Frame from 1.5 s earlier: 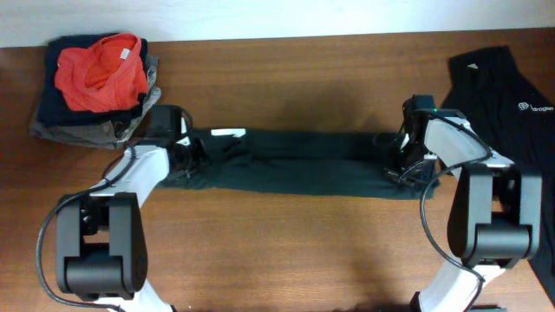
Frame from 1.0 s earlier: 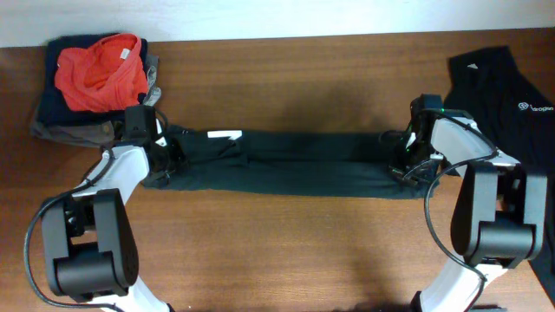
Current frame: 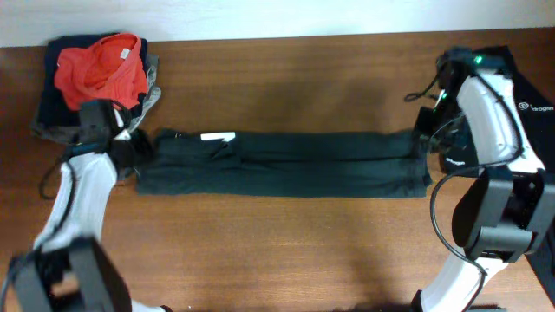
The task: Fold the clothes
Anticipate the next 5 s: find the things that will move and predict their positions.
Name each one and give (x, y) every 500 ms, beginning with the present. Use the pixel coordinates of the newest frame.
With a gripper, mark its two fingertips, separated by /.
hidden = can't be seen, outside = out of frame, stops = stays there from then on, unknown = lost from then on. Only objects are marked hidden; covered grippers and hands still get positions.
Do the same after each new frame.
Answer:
dark green T-shirt with white lettering: (282, 165) (282, 165) (282, 165) (282, 165) (280, 165) (279, 165) (279, 165) (288, 165) (295, 166) (289, 166) (286, 166)
robot's left gripper: (133, 160)/(152, 147) (115, 169)/(152, 144) (125, 181)/(160, 157) (127, 186)/(162, 162) (128, 188)/(163, 164) stops
robot's right gripper: (427, 149)/(432, 151) (439, 136)/(483, 150) (419, 158)/(451, 176) (410, 162)/(438, 181) (402, 162)/(429, 180) (383, 160)/(408, 171) (395, 171)/(395, 171) (427, 161)/(428, 161) (397, 162)/(401, 162) (379, 172)/(392, 171) (356, 172)/(369, 173)

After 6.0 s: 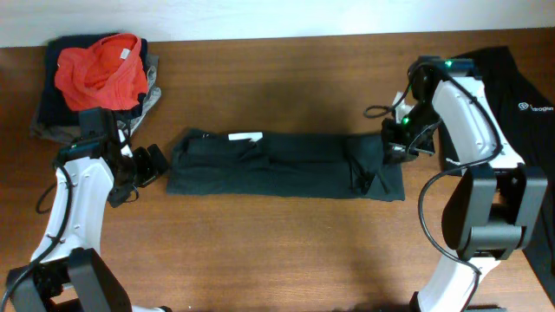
dark green T-shirt with white lettering: (286, 166) (286, 166) (286, 166) (285, 166) (285, 166) (285, 166) (295, 166) (305, 166) (304, 166) (294, 166) (286, 166)
robot's right gripper: (384, 163)/(386, 164) (378, 191)/(378, 191) (359, 193)/(359, 193) (373, 151)/(394, 158) (395, 154)/(421, 167) (375, 159)/(399, 172) (370, 169)/(375, 172) (400, 167)/(401, 167) (404, 164)/(405, 165) (382, 155)/(383, 155) (357, 156)/(358, 156)

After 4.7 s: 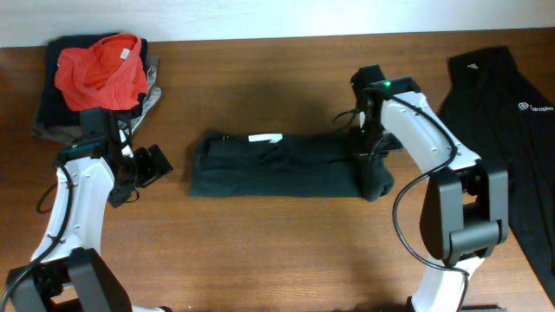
robot's left gripper: (130, 194)/(165, 169) (130, 194)/(165, 170) (130, 194)/(165, 170) (130, 194)/(165, 170) (130, 194)/(165, 170) (130, 195)/(166, 171) (131, 196)/(166, 172) (131, 196)/(166, 172) (135, 206)/(170, 182) stops
robot's right gripper: (370, 156)/(371, 156) (350, 155)/(353, 155) (328, 161)/(345, 160) (350, 120)/(373, 122) (360, 148)/(361, 148) (316, 176)/(317, 176) (311, 150)/(311, 150) (325, 124)/(326, 125) (313, 142)/(314, 143) (317, 128)/(319, 130) (331, 151)/(332, 152)

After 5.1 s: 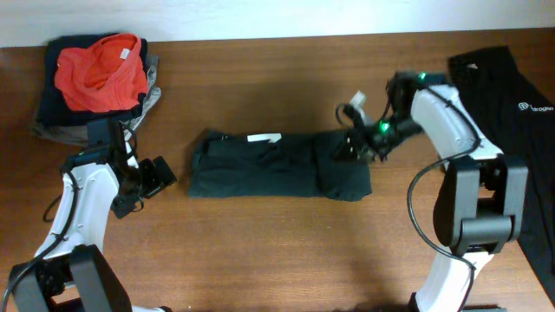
dark green T-shirt with white lettering: (281, 166) (280, 166) (281, 166) (281, 166) (281, 166) (282, 166) (283, 166) (294, 170) (259, 171) (229, 168) (220, 167)
robot's left gripper: (135, 205)/(170, 182) (135, 205)/(170, 182) (145, 195)/(179, 174) (164, 186)/(195, 171) (180, 173)/(207, 164) (188, 172)/(212, 163) (215, 167)/(236, 162) (240, 179)/(242, 179) (205, 181)/(205, 180) (154, 165)/(154, 164) (166, 158)/(166, 158)
robot's right gripper: (329, 162)/(331, 163) (320, 189)/(323, 190) (326, 162)/(332, 166) (325, 174)/(333, 177) (304, 194)/(313, 192) (299, 199)/(307, 197) (299, 200)/(307, 197) (299, 199)/(307, 197) (299, 200)/(307, 197) (302, 197)/(312, 194) (313, 176)/(337, 176)

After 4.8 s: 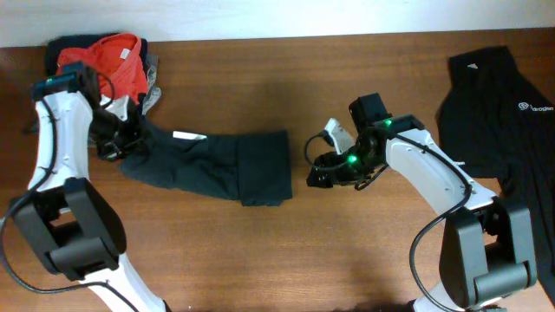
dark green T-shirt with white lettering: (214, 166) (228, 167) (242, 168) (253, 169) (256, 169) stops
robot's left gripper: (150, 154)/(151, 154) (198, 160)/(199, 160) (239, 162)/(239, 162) (254, 151)/(254, 151) (262, 154)/(274, 154) (251, 155)/(283, 155) (194, 162)/(225, 157) (202, 192)/(231, 187) stops
robot's right gripper: (309, 182)/(330, 181) (319, 175)/(345, 176) (320, 178)/(345, 180) (320, 178)/(346, 180) (319, 178)/(345, 181) (321, 181)/(346, 184) (308, 143)/(330, 145) (275, 132)/(297, 128) (272, 139)/(294, 138) (266, 143)/(284, 141) (282, 145)/(282, 145)

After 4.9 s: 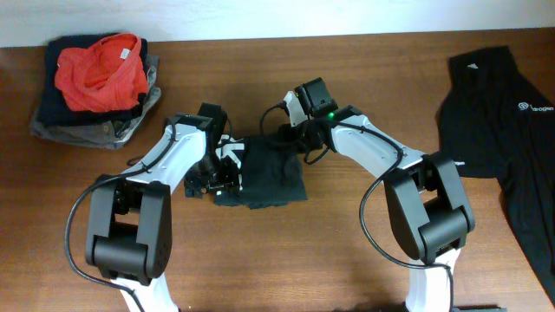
dark green T-shirt with white lettering: (259, 172) (257, 172) (248, 176) (242, 179) (242, 179) (245, 179) (251, 182) stops
robot's left gripper: (202, 196)/(232, 191) (192, 198)/(222, 192) (176, 199)/(207, 194) (173, 195)/(206, 189) (172, 193)/(206, 188) (154, 198)/(188, 194) (167, 177)/(196, 169) (219, 166)/(237, 163) (240, 174)/(246, 172) (243, 167)/(247, 167) (258, 157)/(266, 158)
robot's right gripper: (278, 145)/(280, 144) (298, 138)/(298, 138) (300, 133)/(318, 132) (275, 177)/(292, 176) (276, 197)/(279, 197) (285, 198)/(285, 198) (290, 200)/(313, 199) (292, 164)/(331, 165) (331, 149)/(366, 158) stops

